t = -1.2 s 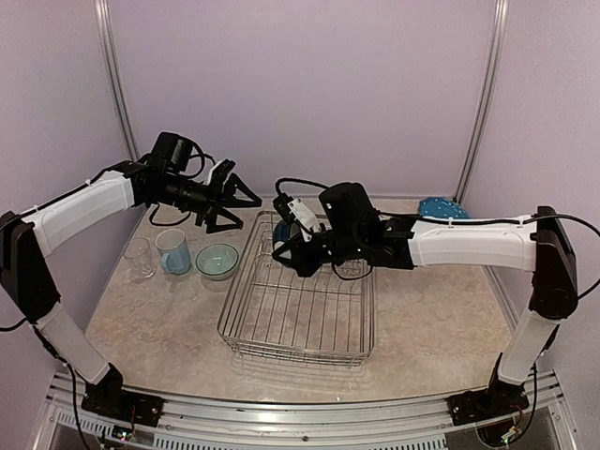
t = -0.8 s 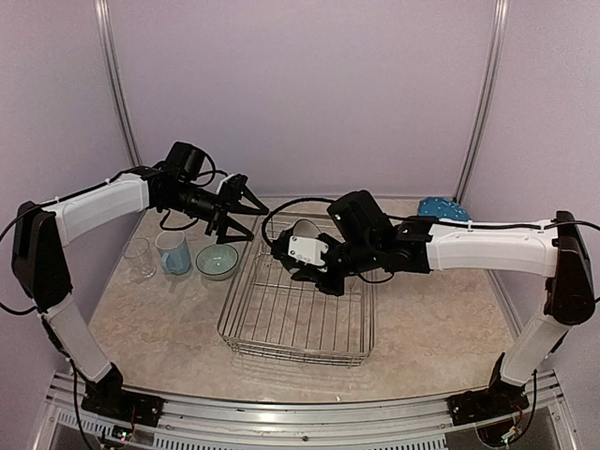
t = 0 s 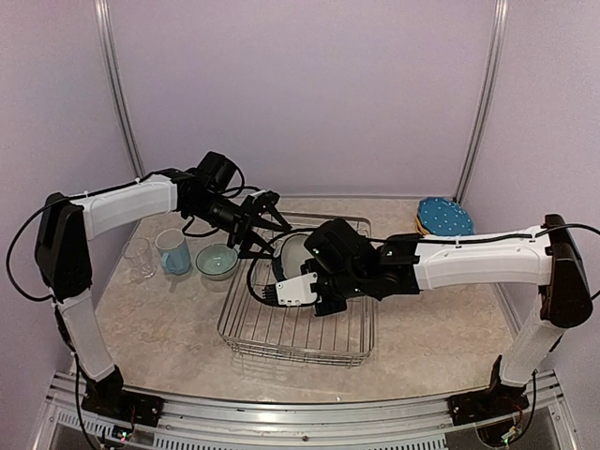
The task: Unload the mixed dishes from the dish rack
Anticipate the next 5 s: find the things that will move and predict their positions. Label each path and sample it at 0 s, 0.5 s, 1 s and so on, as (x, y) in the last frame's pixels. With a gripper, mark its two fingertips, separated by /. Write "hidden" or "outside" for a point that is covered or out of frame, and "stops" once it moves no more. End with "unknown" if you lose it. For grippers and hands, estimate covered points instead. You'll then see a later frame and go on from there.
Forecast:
dark teal bowl with white interior: (294, 257) (297, 259) (294, 263) (288, 268) (288, 273) (290, 279) (291, 281) (290, 283) (287, 283) (287, 281) (279, 263)
robot's left gripper: (278, 256)/(289, 231) (280, 267)/(294, 244) (281, 271)/(297, 256) (267, 254)/(288, 247) (265, 229)/(285, 224) (281, 254)/(297, 255) (278, 259)/(292, 263) (279, 262)/(288, 266) (276, 259)/(283, 263) (273, 271)/(275, 272) (273, 266)/(274, 266)
robot's right gripper: (299, 293)/(299, 290) (303, 291)/(303, 288) (304, 295)/(303, 292) (296, 293)/(295, 290) (302, 301)/(301, 298) (304, 303)/(303, 301) (306, 304)/(304, 302) (307, 305)/(306, 303) (306, 301)/(304, 297) (306, 306)/(295, 291) (317, 311)/(297, 270)

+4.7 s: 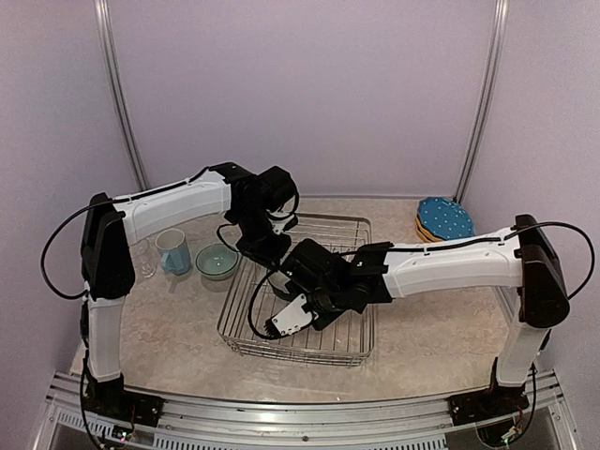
dark teal bowl with white interior: (288, 278) (273, 251) (234, 210) (213, 222) (212, 235) (214, 243) (215, 249) stops
robot's left gripper: (274, 269)/(276, 269) (271, 264)/(272, 265) (217, 208)/(218, 208) (194, 226)/(195, 226) (193, 237)/(195, 237) (195, 245)/(197, 245) (195, 249)/(197, 249) (195, 248)/(201, 248) (183, 225)/(204, 223) (163, 186)/(193, 179) (94, 113)/(118, 99)
robot's right gripper: (310, 314)/(294, 290) (312, 292)/(303, 245) (330, 237)/(362, 194) (331, 209)/(368, 192) (331, 205)/(369, 190) (333, 204)/(371, 189) (333, 204)/(370, 189) (336, 203)/(373, 189) (348, 202)/(387, 192) (406, 170)/(448, 172) (471, 118)/(508, 128)

